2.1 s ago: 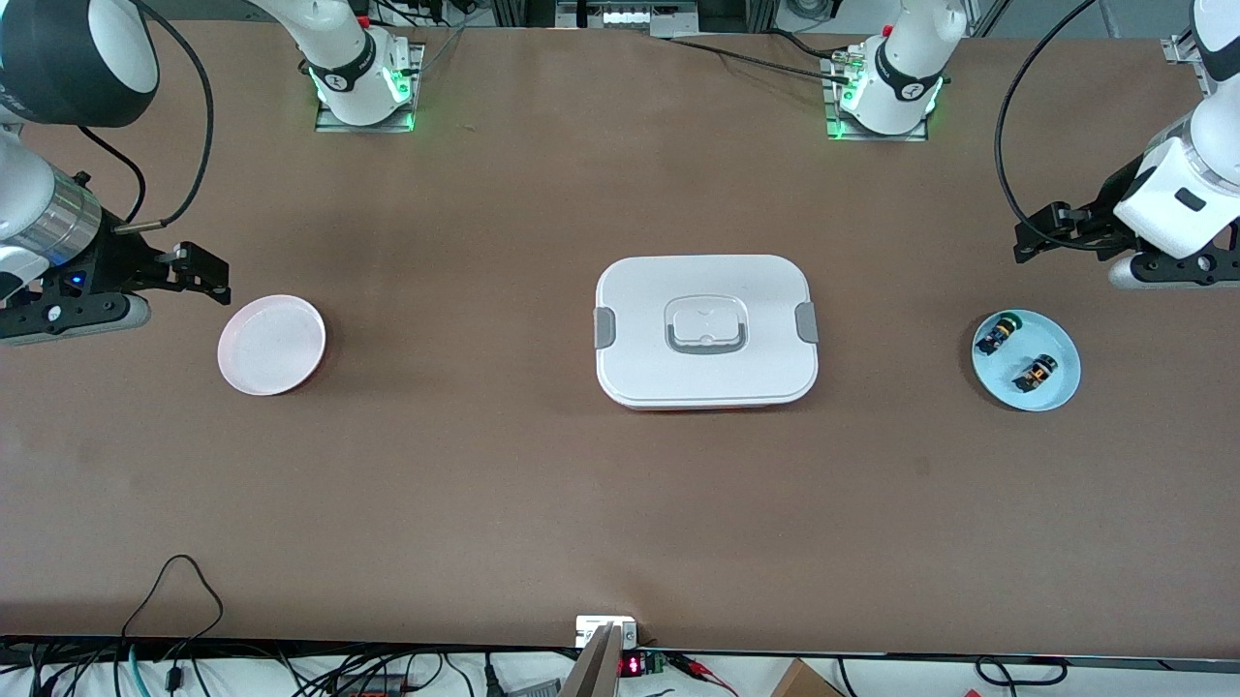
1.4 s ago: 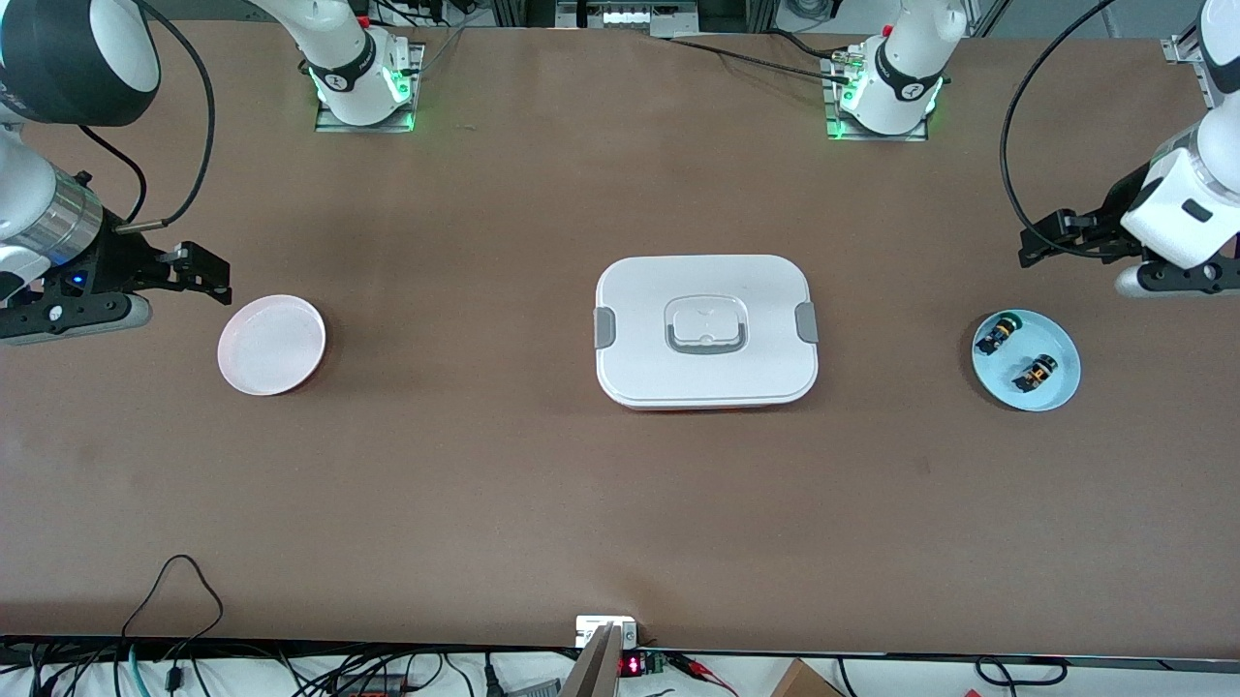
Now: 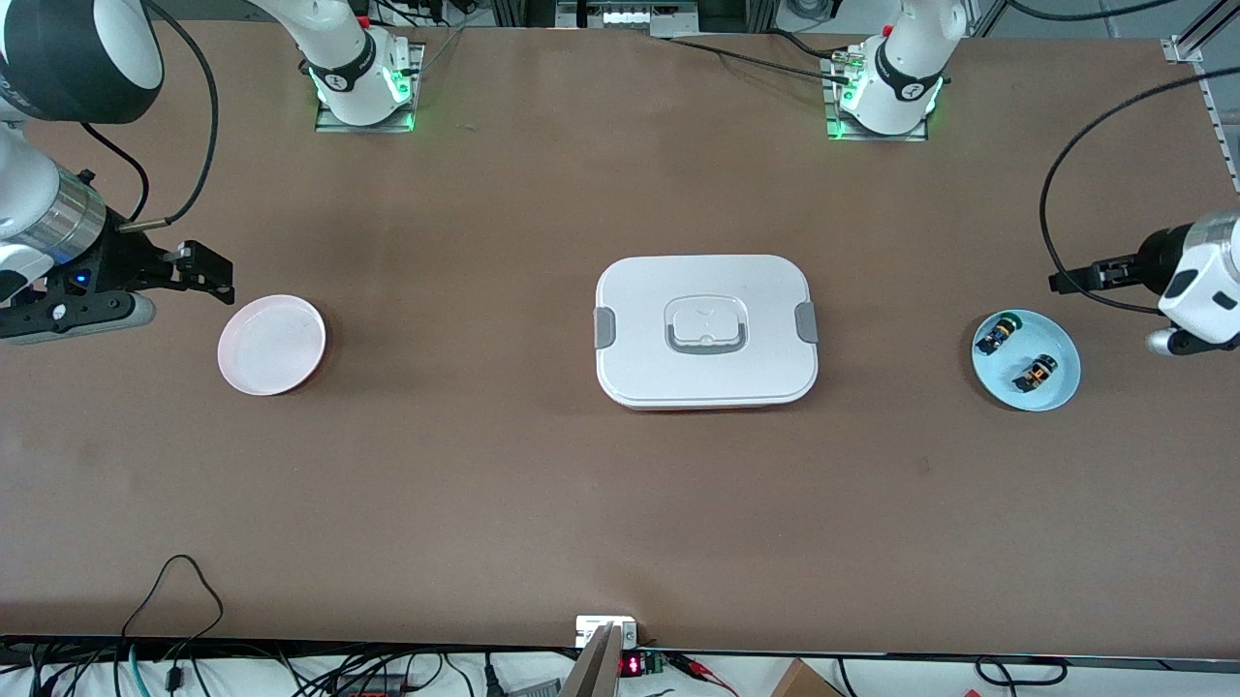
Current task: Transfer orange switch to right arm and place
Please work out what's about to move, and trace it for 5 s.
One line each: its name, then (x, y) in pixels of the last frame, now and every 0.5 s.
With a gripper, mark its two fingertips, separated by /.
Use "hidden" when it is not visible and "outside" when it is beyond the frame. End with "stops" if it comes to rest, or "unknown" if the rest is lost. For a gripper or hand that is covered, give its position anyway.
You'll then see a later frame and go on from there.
orange and black switch: (1037, 372) (1037, 372) (1037, 372) (1037, 372) (1037, 372) (1037, 372) (1037, 372) (1035, 371) (1032, 368) (1025, 358) (1007, 345)
robot's left gripper: (1054, 284)/(1118, 271) (1069, 330)/(1125, 313) (1062, 354)/(1113, 340) (1050, 357)/(1098, 343) (1037, 370)/(1082, 356) (1026, 378)/(1070, 364) (1022, 383)/(1059, 364) (1021, 387)/(1058, 369) (1020, 386)/(1048, 371) (1014, 374)/(1044, 361) (999, 350)/(1033, 341)

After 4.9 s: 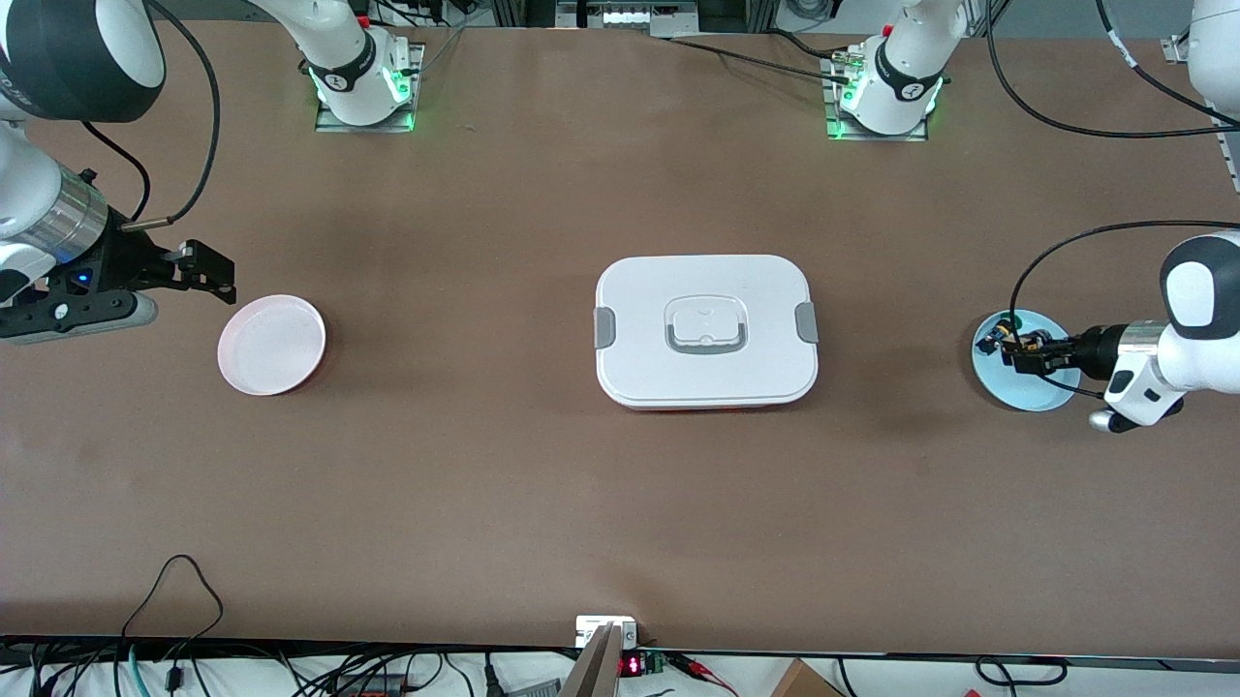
orange and black switch: (1013, 347) (979, 335) (934, 311) (884, 281) (809, 280) (752, 287) (730, 290) (722, 284) (721, 279) stops
robot's left gripper: (1005, 357)/(1038, 347) (971, 339)/(1006, 335) (919, 313)/(945, 314) (863, 281)/(879, 294) (799, 263)/(808, 308) (748, 260)/(747, 318) (708, 255)/(710, 317) stops
robot's right gripper: (152, 310)/(228, 298) (152, 310)/(228, 298) (152, 310)/(228, 298) (151, 310)/(228, 298) (149, 310)/(225, 299) (161, 310)/(234, 296) (257, 297)/(312, 272) (419, 303)/(434, 280) (589, 304)/(567, 303) (717, 278)/(686, 278) (729, 284)/(702, 287)

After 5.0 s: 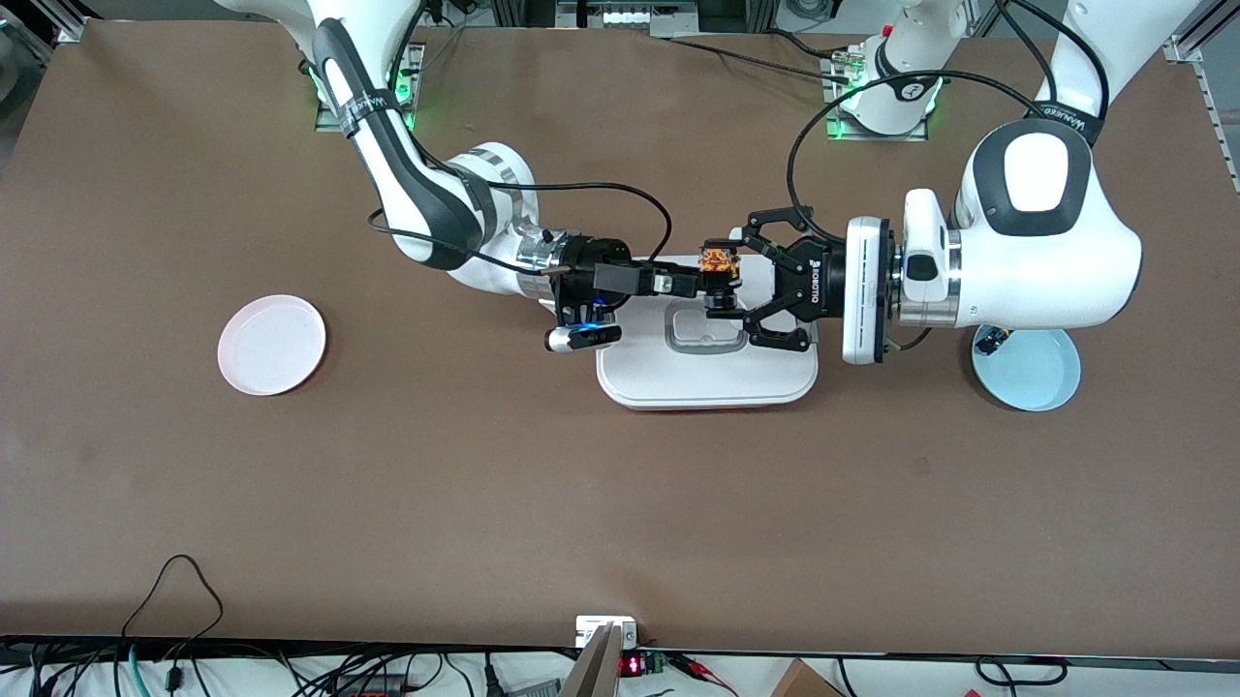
orange and black switch: (719, 273) (718, 272) (717, 271) (717, 271) (717, 271) (716, 272) (714, 271) (710, 256) (649, 294) (571, 337) (506, 344)
robot's left gripper: (706, 248)/(707, 309) (704, 247)/(706, 308) (704, 246)/(705, 308) (704, 246)/(705, 307) (703, 246)/(705, 308) (702, 239)/(703, 309) (704, 226)/(705, 307) (710, 210)/(711, 291) (735, 184)/(739, 264) (759, 186)/(768, 262) (811, 184)/(853, 244)
robot's right gripper: (729, 283)/(701, 286) (736, 290)/(716, 292) (747, 282)/(730, 284) (748, 281)/(735, 283) (748, 281)/(739, 283) (747, 282)/(738, 284) (745, 283)/(736, 284) (743, 265)/(735, 265) (648, 333)/(636, 338) (610, 339)/(596, 344) (545, 348)/(530, 353)

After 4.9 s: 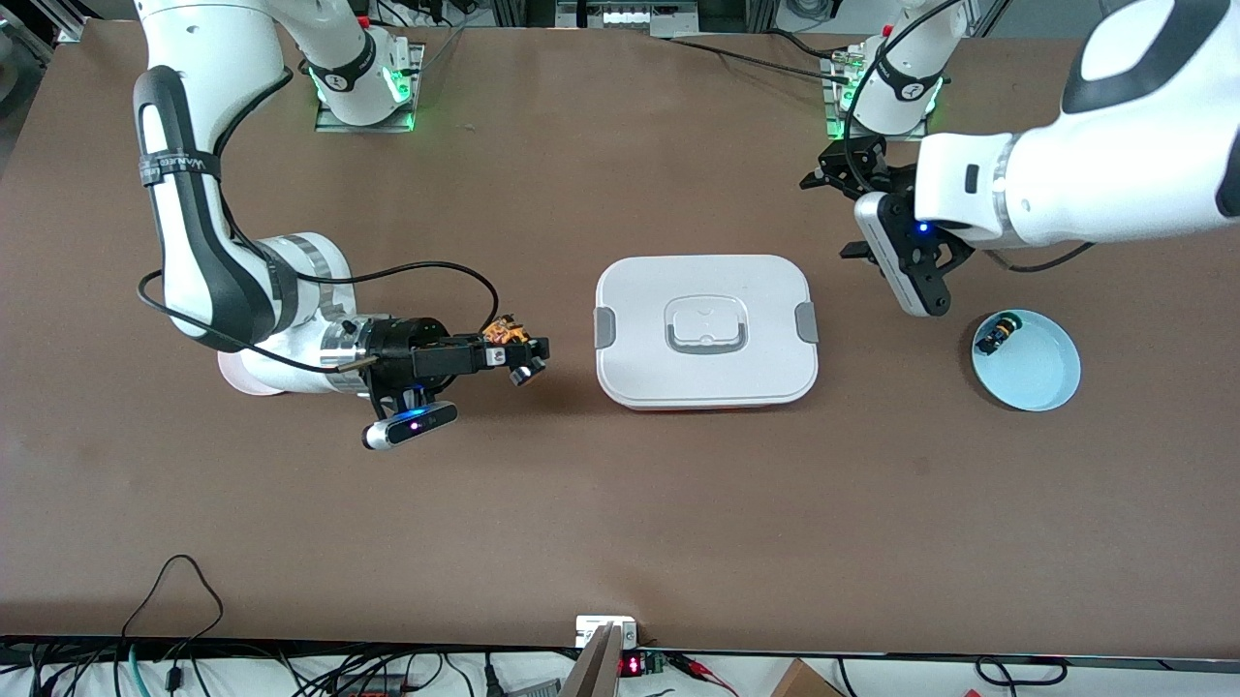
orange and black switch: (513, 345) (473, 339) (397, 325) (346, 309) (301, 293) (263, 298) (235, 317) (240, 330) (262, 346) (281, 351) (281, 342)
robot's left gripper: (806, 184)/(841, 248) (831, 194)/(891, 236) (907, 235)/(976, 264) (999, 286)/(1076, 297) (1011, 260)/(1086, 266) (1010, 261)/(1083, 266) (1009, 258)/(1083, 263) (1010, 257)/(1084, 262) (1008, 262)/(1083, 268) (995, 262)/(1070, 269) (994, 262)/(1070, 270)
robot's right gripper: (550, 348)/(534, 353) (506, 338)/(494, 342) (424, 323)/(416, 324) (373, 303)/(372, 300) (317, 286)/(328, 280) (261, 302)/(282, 295) (225, 331)/(249, 323) (228, 344)/(251, 338) (250, 366)/(270, 362) (270, 368)/(289, 364) (269, 353)/(287, 350)

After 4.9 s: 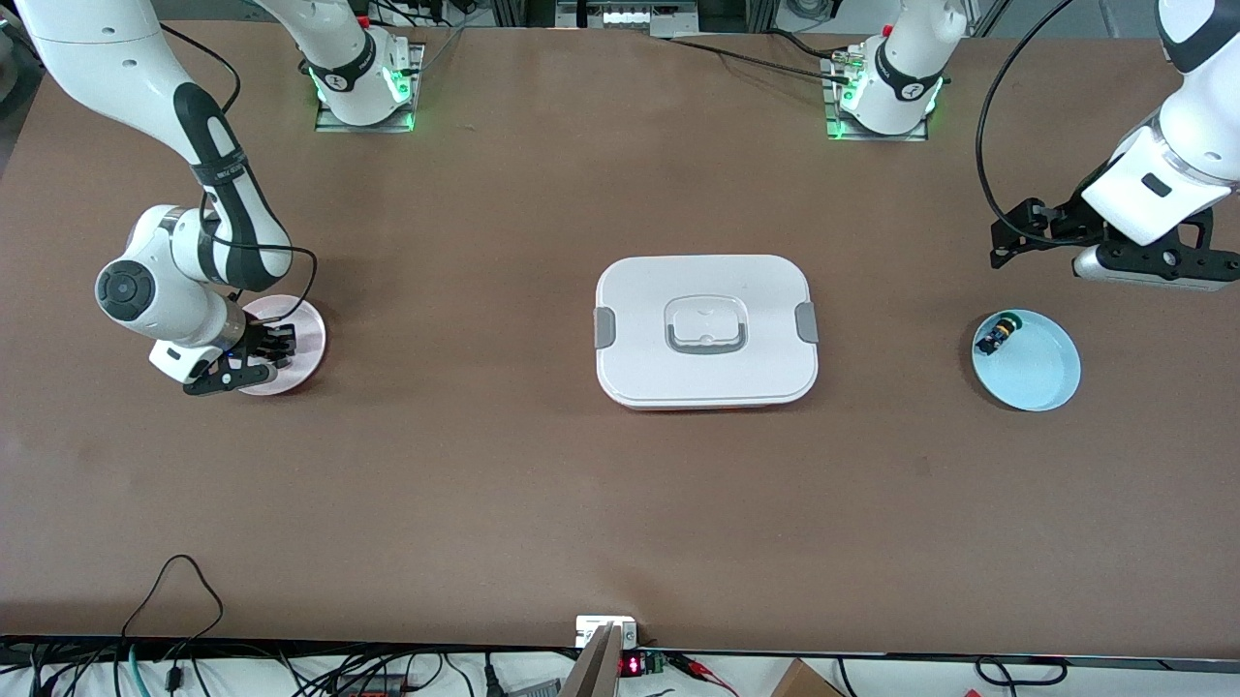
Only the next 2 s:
robot's right gripper: (269, 354)/(287, 350) (245, 354)/(289, 346) (175, 363)/(236, 350) (116, 311)/(190, 295) (118, 258)/(195, 244)

